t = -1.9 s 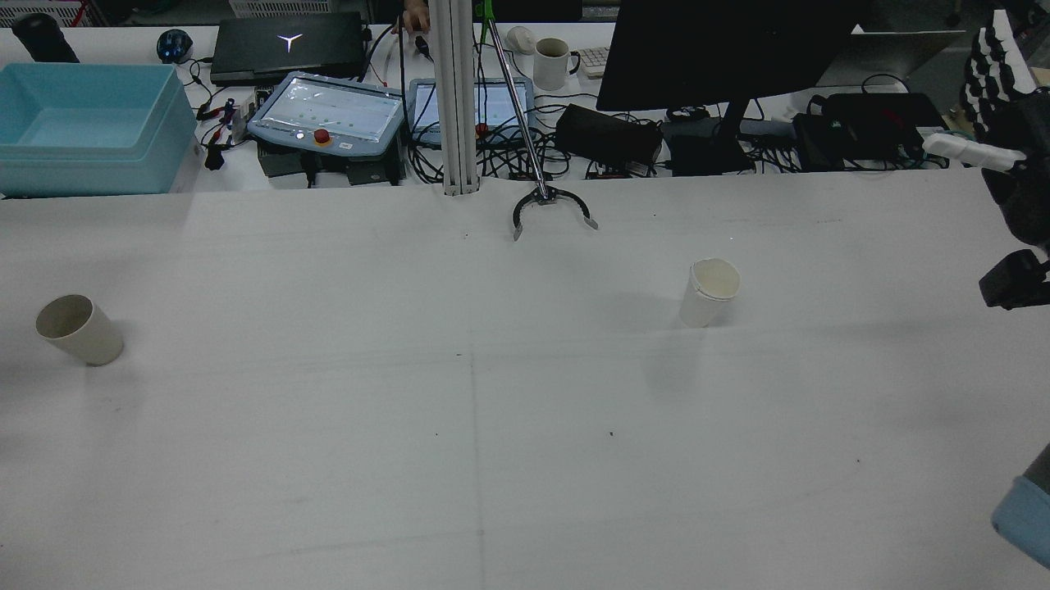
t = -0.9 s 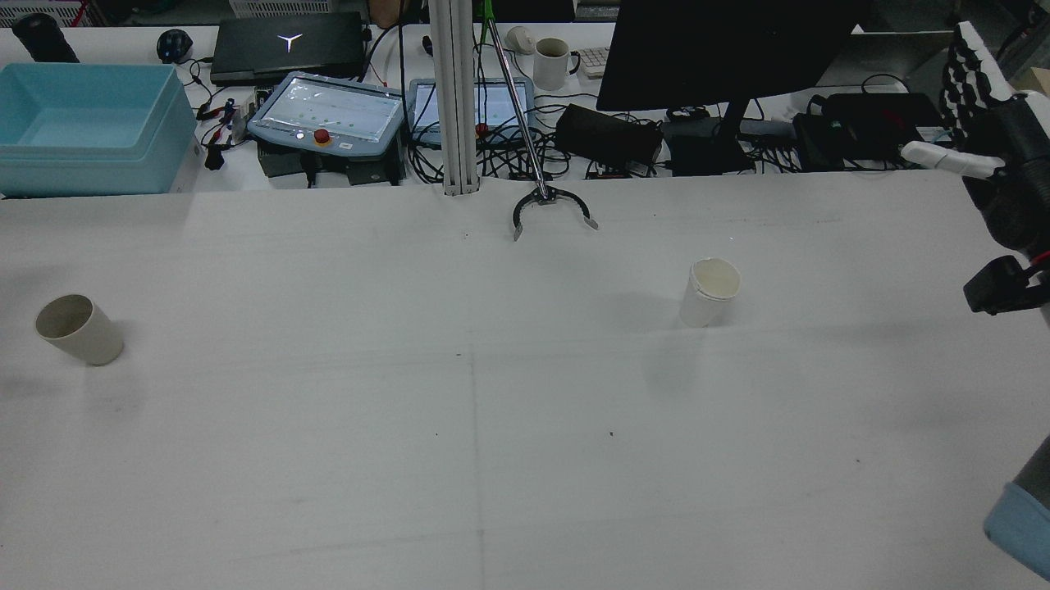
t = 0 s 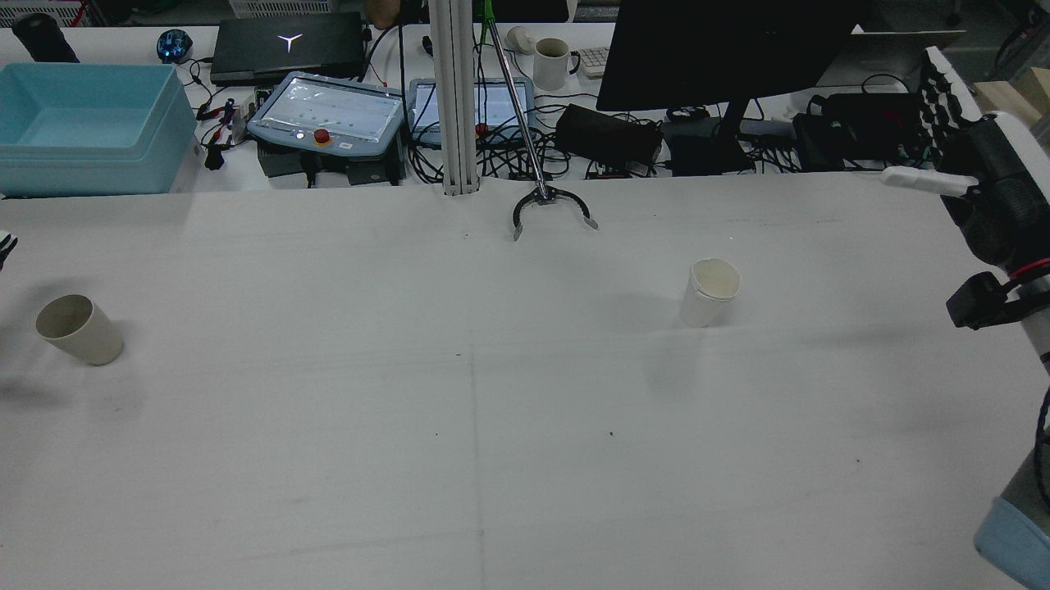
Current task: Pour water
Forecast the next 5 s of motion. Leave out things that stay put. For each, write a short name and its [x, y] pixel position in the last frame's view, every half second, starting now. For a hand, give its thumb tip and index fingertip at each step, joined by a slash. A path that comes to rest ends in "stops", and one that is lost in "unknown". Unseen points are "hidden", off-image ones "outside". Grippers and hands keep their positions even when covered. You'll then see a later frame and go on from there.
beige paper cup: [80, 329] [80, 329] [80, 329] [80, 329] [82, 325] [85, 317] [71, 322] [51, 322] [20, 307] [4, 300] [2, 301]
left robot hand: [0, 364]/[16, 239] [35, 384]/[60, 250] [46, 387]/[73, 258] [64, 389]/[93, 263] [79, 379]/[105, 265] [92, 355]/[108, 263] [93, 352]/[116, 270] [80, 362]/[104, 277] [33, 350]/[73, 264] [6, 340]/[51, 254] [0, 333]/[39, 249]
right robot hand: [881, 175]/[930, 48] [881, 176]/[931, 49] [878, 182]/[924, 52] [877, 181]/[924, 52] [877, 181]/[924, 54] [879, 183]/[924, 58] [882, 186]/[924, 61] [874, 180]/[923, 61] [874, 181]/[921, 62] [858, 182]/[904, 68] [821, 189]/[866, 84]

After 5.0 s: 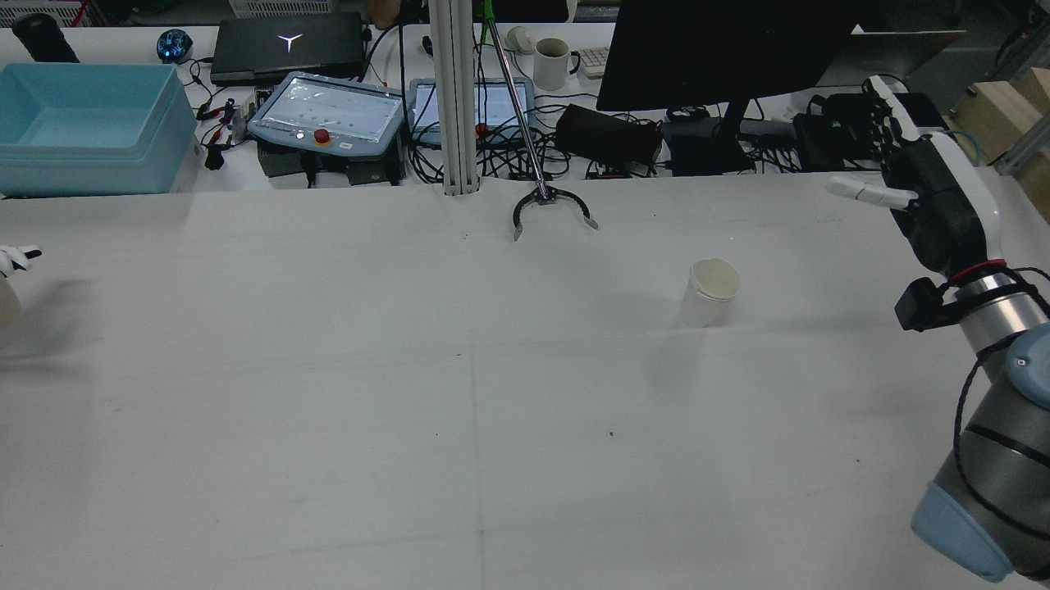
beige paper cup: [2, 302] [2, 300] hidden hidden hidden hidden hidden hidden hidden hidden [97, 288]
white paper cup: [709, 293] [709, 293] [709, 293] [709, 293] [709, 293] [710, 292] [709, 292] [707, 292] [708, 296] [709, 286] [710, 255]
left robot hand: [0, 333]/[39, 249] [0, 331]/[38, 248] [0, 335]/[22, 255] [0, 340]/[15, 262] [0, 344]/[10, 268] [0, 344]/[9, 269] [0, 344]/[8, 270] [0, 344]/[8, 270] [0, 344]/[8, 270] [30, 343]/[57, 268] [90, 340]/[153, 263]
right robot hand: [827, 184]/[873, 79] [761, 243]/[796, 145] [749, 276]/[792, 183] [728, 301]/[770, 208] [709, 320]/[750, 228] [697, 319]/[735, 228] [686, 316]/[724, 226] [680, 315]/[719, 227] [679, 313]/[720, 230] [677, 298]/[716, 215] [672, 271]/[716, 182]

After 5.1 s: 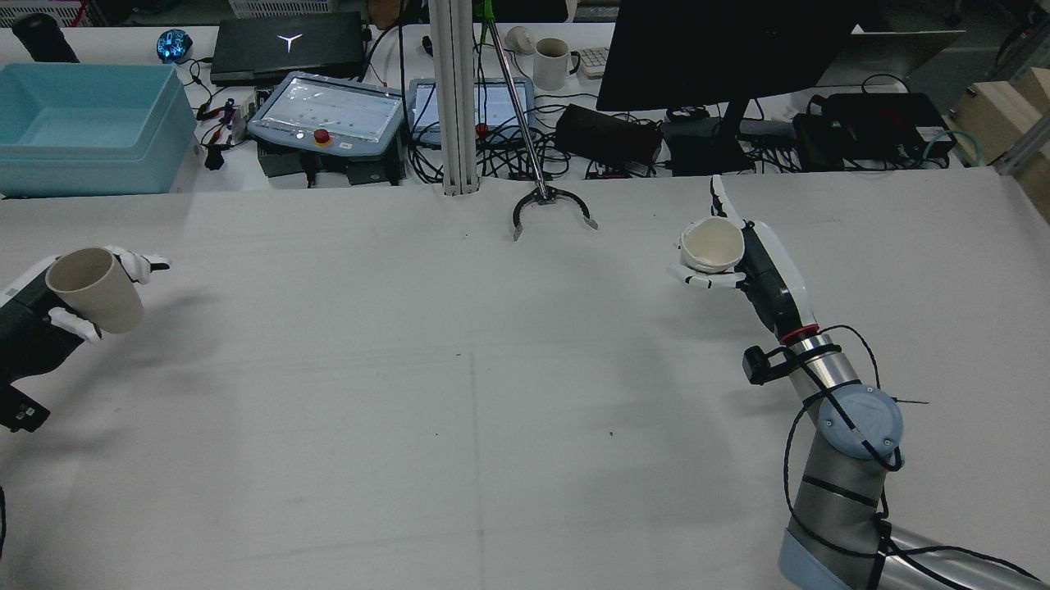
beige paper cup: [97, 288] [232, 292] [323, 322] [367, 344] [412, 366] [440, 383] [450, 390] [447, 390] [395, 364] [257, 319] [87, 294]
white paper cup: [710, 251] [707, 220] [696, 178] [667, 170] [639, 163] [599, 195] [567, 253] [583, 252] [627, 225] [627, 275] [562, 370]
left robot hand: [98, 339]/[167, 262] [233, 343]/[296, 269] [323, 385]/[387, 299] [367, 415]/[429, 318] [412, 445]/[470, 337] [441, 467]/[498, 352] [451, 477]/[509, 361] [448, 474]/[505, 361] [397, 442]/[454, 338] [262, 384]/[321, 295] [96, 345]/[157, 267]
right robot hand: [671, 267]/[715, 177] [662, 241]/[706, 142] [642, 208]/[689, 86] [614, 203]/[672, 63] [586, 197]/[655, 39] [579, 234]/[607, 55] [591, 293]/[552, 99] [605, 292]/[566, 100] [624, 254]/[631, 72] [665, 201]/[725, 47] [717, 175]/[788, 53]

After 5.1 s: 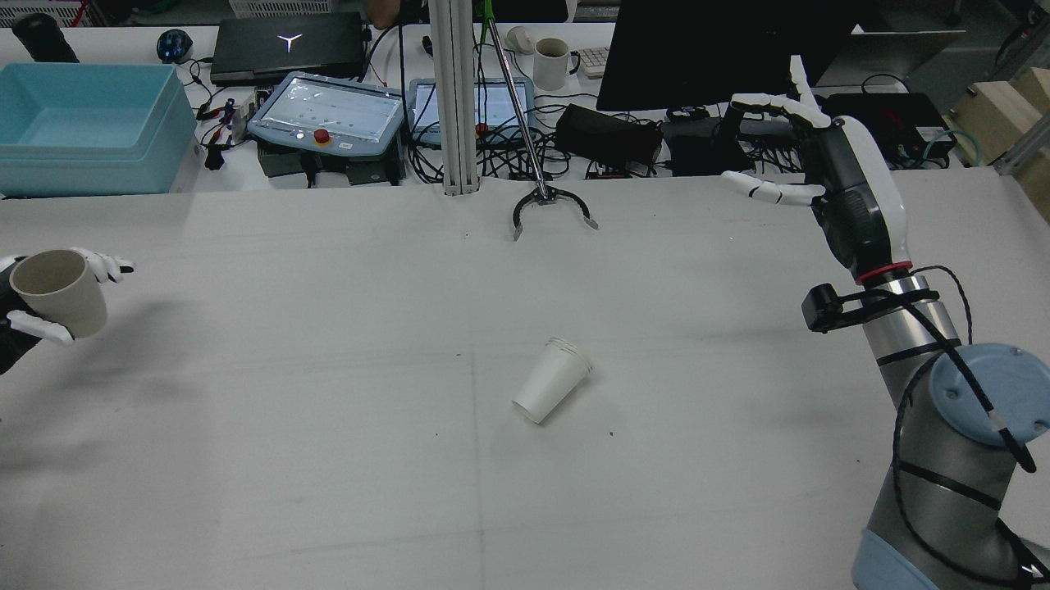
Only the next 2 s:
white paper cup: [553, 380] [576, 402] [584, 416] [580, 410] [577, 405]
right robot hand: [724, 174]/[796, 56] [748, 213]/[809, 113] [746, 212]/[806, 114] [740, 218]/[799, 118] [733, 223]/[792, 123]

